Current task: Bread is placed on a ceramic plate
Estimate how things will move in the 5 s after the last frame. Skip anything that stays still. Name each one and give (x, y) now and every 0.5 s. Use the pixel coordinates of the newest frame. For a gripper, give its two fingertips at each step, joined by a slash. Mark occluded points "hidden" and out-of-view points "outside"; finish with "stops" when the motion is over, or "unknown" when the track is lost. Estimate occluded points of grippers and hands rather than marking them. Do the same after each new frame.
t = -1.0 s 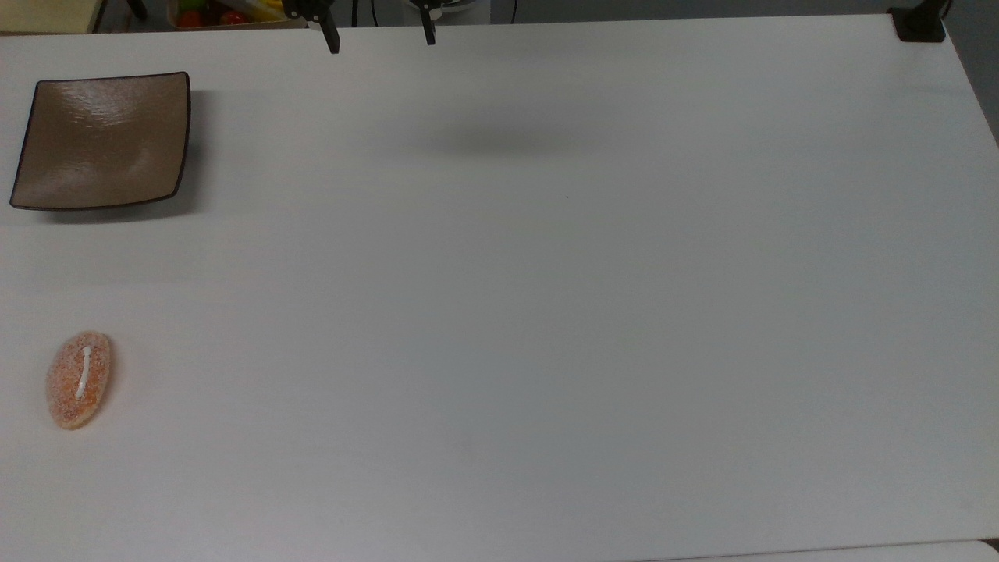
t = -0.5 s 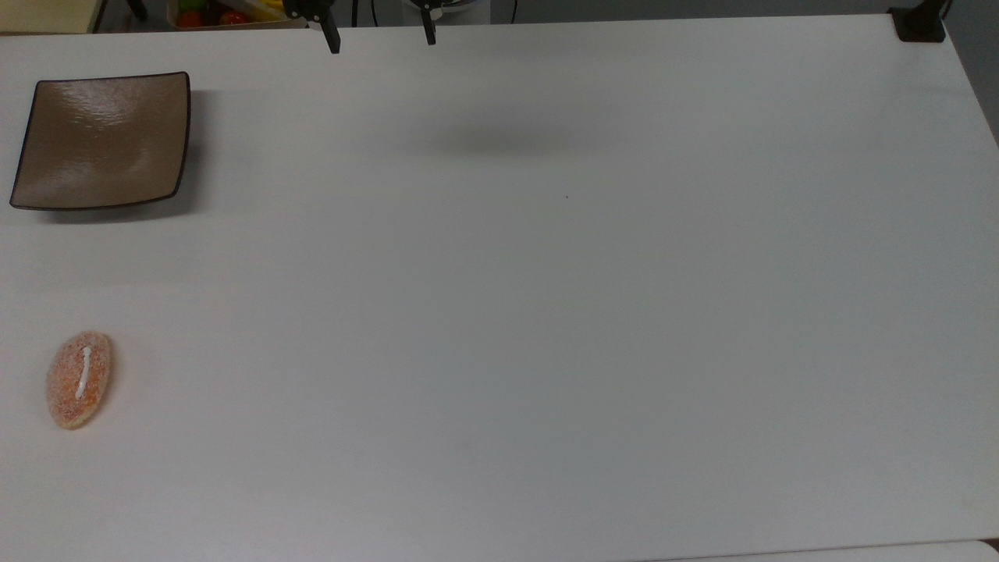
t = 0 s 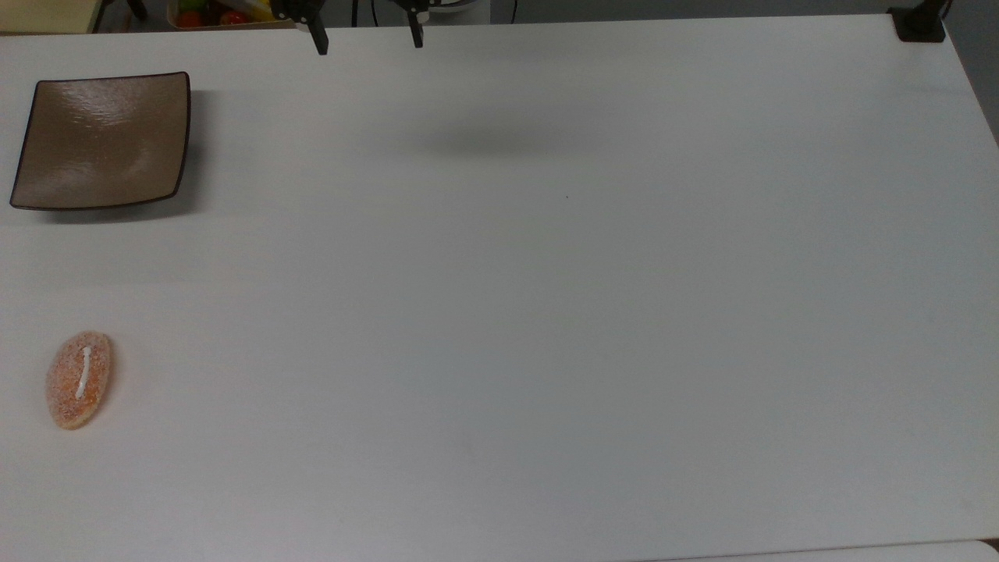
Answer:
oval sugared bread roll: (80, 379) (80, 379) (80, 379) (80, 379) (80, 379) (80, 379) (79, 380) (78, 384) (54, 378) (38, 326) (77, 231)
gripper: (326, 49)/(413, 42) (270, 98)/(356, 99) (136, 150)/(224, 166) (45, 230)/(130, 254) (16, 305)/(95, 331) (35, 346)/(107, 370) (52, 354)/(120, 376) (74, 370)/(98, 376) (53, 364)/(77, 370) (36, 307)/(62, 314) (78, 208)/(107, 213)

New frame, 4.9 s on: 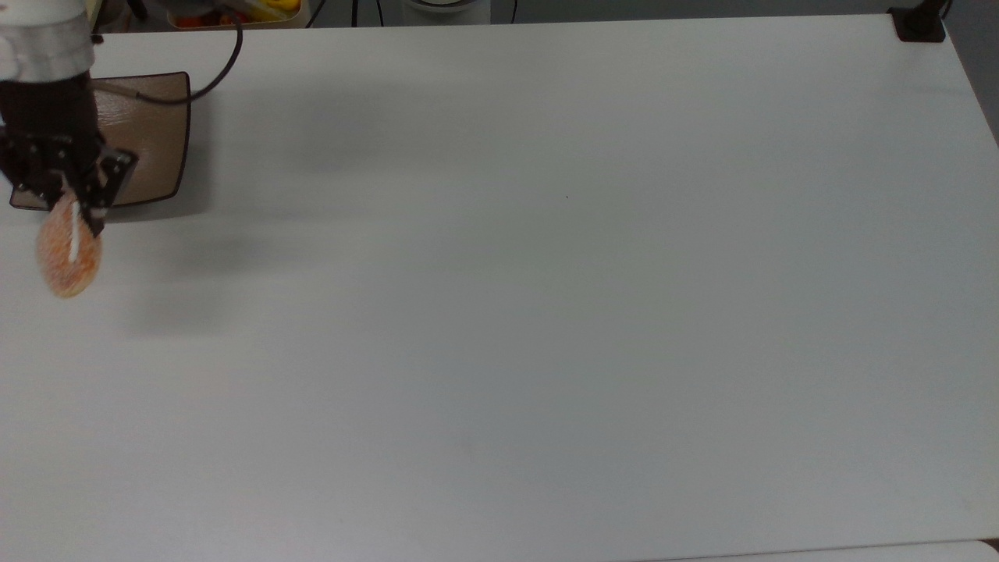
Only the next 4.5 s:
oval sugared bread roll: (69, 245) (117, 163) (97, 114) (105, 125) (116, 137) stops
gripper: (66, 222)/(95, 228) (113, 142)/(140, 146) (85, 98)/(112, 99) (83, 109)/(111, 111) (104, 126)/(132, 128) (90, 125)/(149, 129) (56, 82)/(129, 87) outside outside outside

